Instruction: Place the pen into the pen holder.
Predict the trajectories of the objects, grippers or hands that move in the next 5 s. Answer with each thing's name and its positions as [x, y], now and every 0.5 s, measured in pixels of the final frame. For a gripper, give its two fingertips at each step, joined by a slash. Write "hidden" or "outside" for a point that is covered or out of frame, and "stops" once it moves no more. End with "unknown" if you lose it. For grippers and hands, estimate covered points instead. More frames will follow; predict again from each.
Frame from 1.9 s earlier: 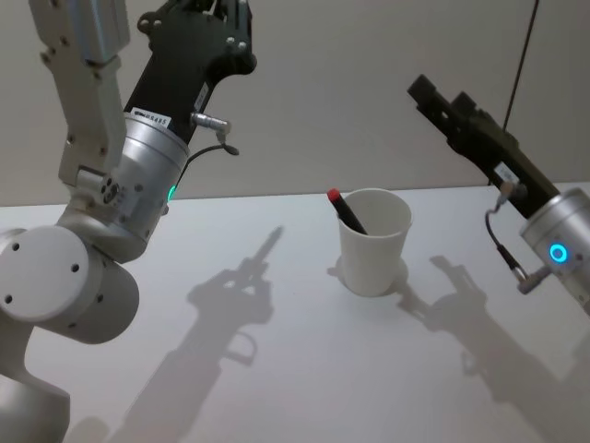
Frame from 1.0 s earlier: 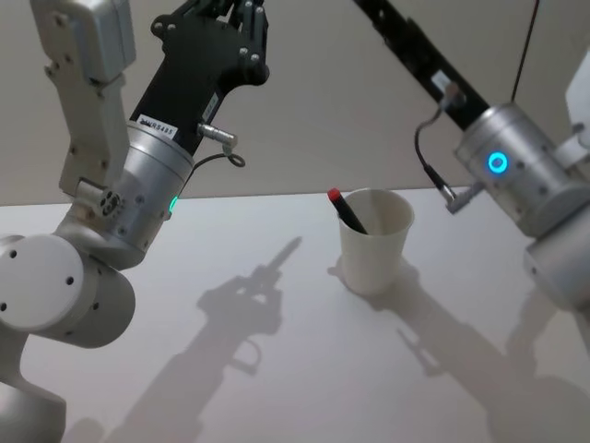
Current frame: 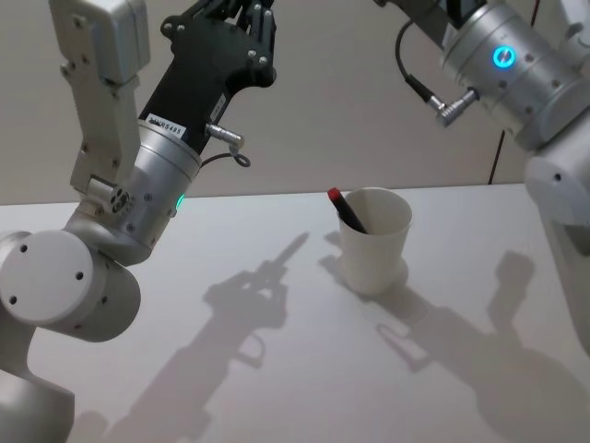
robot's left gripper: outside outside outside outside outside outside outside outside outside outside/[301, 11] [210, 29]/[284, 64]

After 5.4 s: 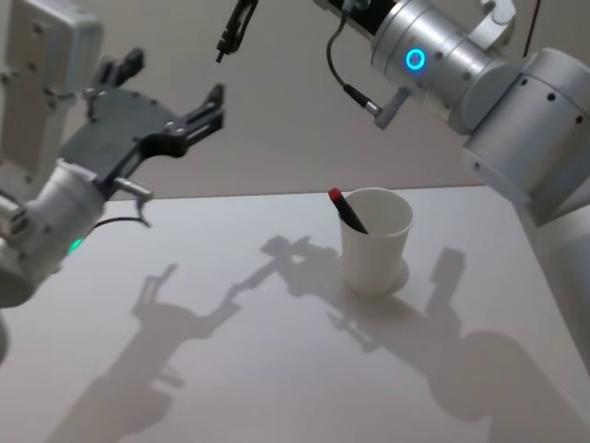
black pen: [250, 2] [284, 5] [340, 35] [385, 83] [368, 107] [370, 126] [371, 185] [370, 222] stops
black marker with red end: [361, 232] [361, 232] [361, 232] [361, 232] [361, 232] [361, 232] [360, 230] [367, 236] [372, 240] stops
robot's left gripper: [138, 61]/[213, 95] [5, 60]/[89, 94] outside/[25, 81] outside/[7, 77] outside/[2, 76] stops
robot's right gripper: outside outside outside [373, 46]/[382, 45] [350, 71]/[359, 69] [355, 93]/[364, 91] [369, 106]/[379, 104] [359, 112]/[395, 105] [349, 115]/[409, 103] [401, 95]/[465, 88] [510, 83]/[579, 87]

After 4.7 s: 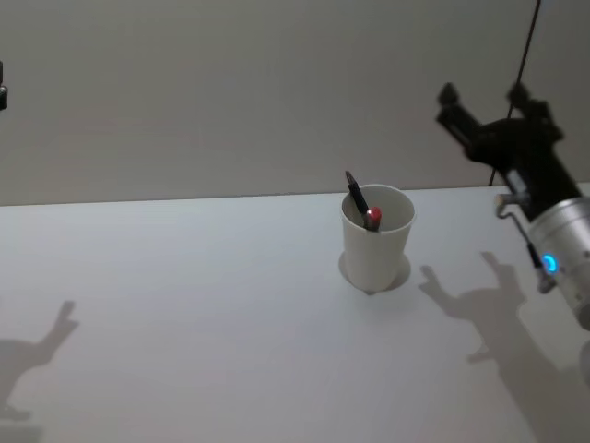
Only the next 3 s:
robot's left gripper: outside outside/[3, 77] outside/[61, 106] [77, 112]/[149, 139] [180, 141]/[243, 168] [243, 155]/[303, 185] [245, 155]/[304, 186]
robot's right gripper: [450, 87]/[517, 86] [508, 85]/[577, 89] [479, 139]/[547, 130] [455, 201]/[518, 182] stops

